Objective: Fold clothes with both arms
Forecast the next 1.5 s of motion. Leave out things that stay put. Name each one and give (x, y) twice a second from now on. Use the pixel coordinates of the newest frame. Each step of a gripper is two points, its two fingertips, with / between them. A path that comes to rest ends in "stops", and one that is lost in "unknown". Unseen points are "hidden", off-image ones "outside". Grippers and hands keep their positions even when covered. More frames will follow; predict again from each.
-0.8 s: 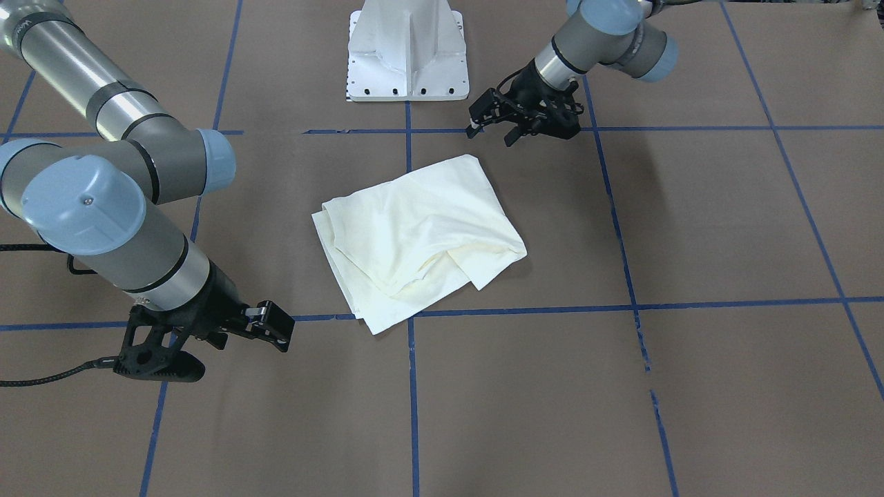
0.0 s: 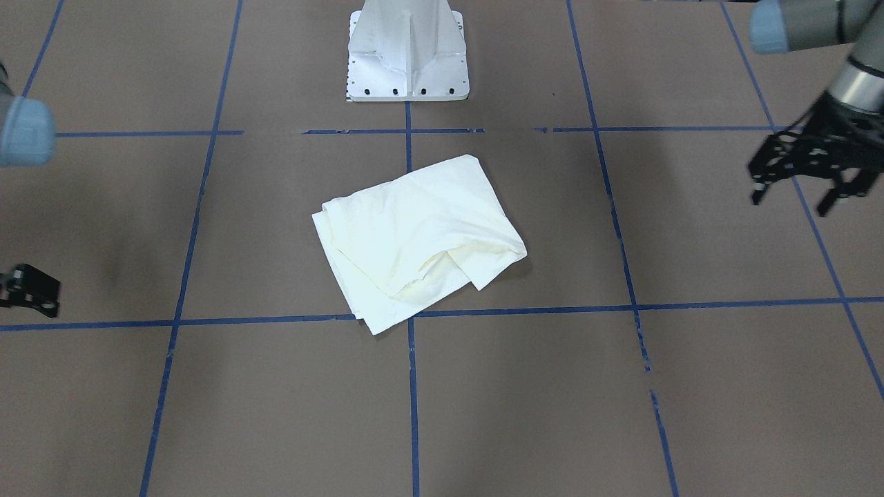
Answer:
robot's left gripper: (857, 215)/(792, 204) outside outside outside
robot's right gripper: (29, 299)/outside outside outside outside

